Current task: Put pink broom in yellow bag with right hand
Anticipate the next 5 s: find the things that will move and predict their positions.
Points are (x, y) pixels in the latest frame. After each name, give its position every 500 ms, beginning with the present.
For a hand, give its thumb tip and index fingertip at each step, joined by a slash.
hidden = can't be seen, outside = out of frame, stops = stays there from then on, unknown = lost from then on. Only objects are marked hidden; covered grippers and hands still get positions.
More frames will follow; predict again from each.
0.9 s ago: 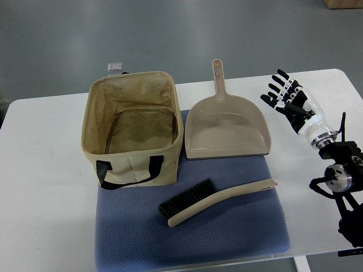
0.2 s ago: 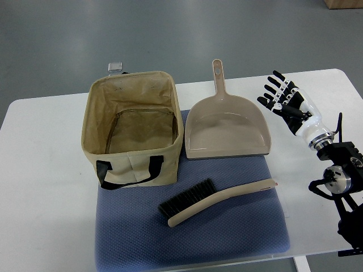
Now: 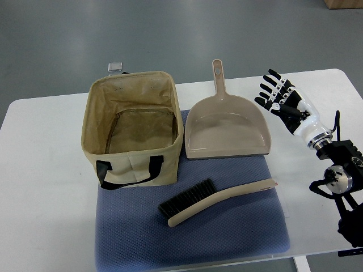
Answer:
white and black right robot hand: (275, 107)/(255, 99) (276, 107)/(256, 100) (276, 106)/(256, 98) (276, 104)/(256, 97) (263, 104)/(252, 93) (246, 118)/(244, 99) (247, 147)/(232, 121) (247, 177)/(221, 143) (245, 197)/(216, 168) (237, 203)/(213, 181) (238, 202)/(215, 183)

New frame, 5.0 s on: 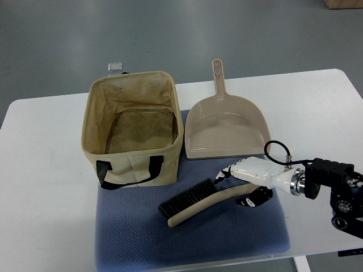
pink hand broom with black bristles: (212, 199) (212, 200) (214, 190) (229, 156) (261, 98) (238, 68) (174, 67) (164, 119) (141, 121) stops
white and black right robot hand: (238, 202)/(215, 182) (235, 200)/(219, 187) (234, 187)/(223, 179) (249, 152)/(240, 145) (284, 93)/(275, 86) (263, 62)/(253, 55) (200, 56)/(189, 50) (184, 86)/(163, 64) (207, 71)/(185, 37) (243, 67)/(260, 57) (240, 78)/(255, 78)

